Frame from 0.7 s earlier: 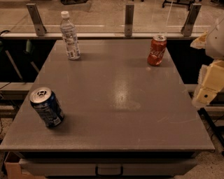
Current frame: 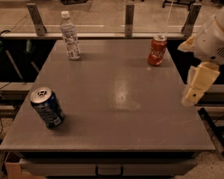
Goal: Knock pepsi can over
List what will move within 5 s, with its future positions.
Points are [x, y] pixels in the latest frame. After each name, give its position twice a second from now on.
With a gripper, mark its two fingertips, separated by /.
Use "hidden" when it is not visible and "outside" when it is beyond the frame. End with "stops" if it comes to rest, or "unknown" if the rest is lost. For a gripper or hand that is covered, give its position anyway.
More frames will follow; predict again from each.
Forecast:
blue Pepsi can: [47, 107] [47, 107] [47, 107] [47, 107] [47, 107] [46, 107] [59, 95] [82, 81] [103, 82] [117, 89] [119, 99]
robot gripper with yellow fingers: [179, 49]/[185, 104] [130, 63]/[142, 112] [95, 74]/[109, 121] [69, 83]/[83, 130] [55, 91]/[60, 129] [46, 98]/[43, 124] [58, 88]/[56, 110] [81, 74]/[82, 95] [101, 74]/[105, 96] [112, 80]/[120, 103] [113, 90]/[124, 112]

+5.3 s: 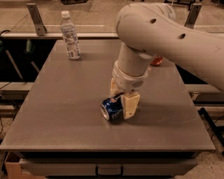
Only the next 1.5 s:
robot gripper with yellow fingers: [113, 96]/[126, 118] [119, 82]/[136, 115] [125, 68]/[146, 112] [129, 58]/[153, 110]

